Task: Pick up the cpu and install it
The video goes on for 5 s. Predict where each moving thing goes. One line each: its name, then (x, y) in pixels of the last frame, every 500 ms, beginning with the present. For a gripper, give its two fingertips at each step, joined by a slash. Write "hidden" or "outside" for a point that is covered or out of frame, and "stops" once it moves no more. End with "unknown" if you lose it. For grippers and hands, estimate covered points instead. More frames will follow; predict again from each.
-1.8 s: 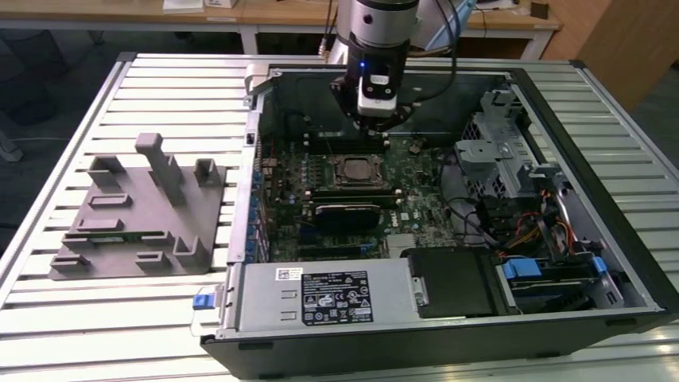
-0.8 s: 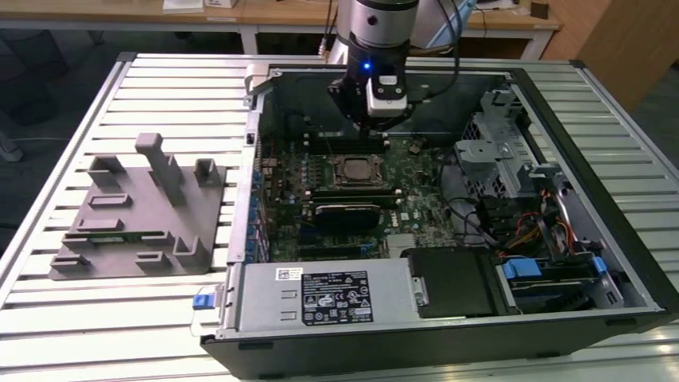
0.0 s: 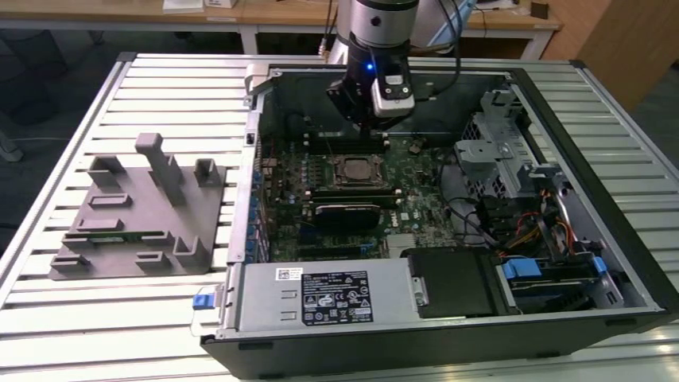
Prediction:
gripper: (364, 147)/(364, 147) (364, 147)/(364, 147) (364, 148)/(364, 147) (364, 148)/(364, 148) (364, 148)/(364, 148) (363, 148)/(363, 148) (358, 148)/(358, 148) (351, 149)/(351, 149) (344, 149)/(344, 149) (337, 149)/(336, 149) (330, 149)/(330, 149)

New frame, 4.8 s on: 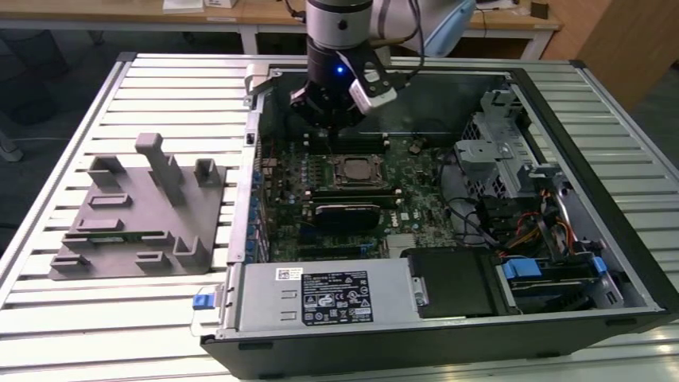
metal CPU socket lever: (329, 149) (329, 149) (329, 149) (329, 149) (329, 149) (329, 149) (330, 148) (331, 147) (332, 146) (338, 147) (344, 148)
gripper: (333, 149)/(332, 149) (326, 148)/(326, 148) (321, 147)/(320, 147) (317, 143)/(317, 143) (315, 141)/(315, 141) (315, 139)/(315, 139) (317, 139)/(317, 139) (319, 139)/(319, 139) (325, 139)/(325, 139) (336, 139)/(335, 139) (342, 139)/(342, 139)

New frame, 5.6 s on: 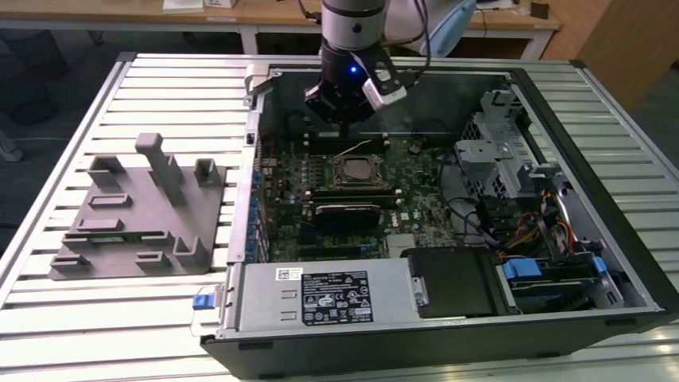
gripper: (343, 142)/(342, 142) (346, 144)/(345, 144) (349, 145)/(348, 145) (350, 145)/(350, 145) (351, 146)/(351, 146) (353, 147)/(352, 147) (355, 146)/(354, 146) (356, 146)/(356, 146) stops

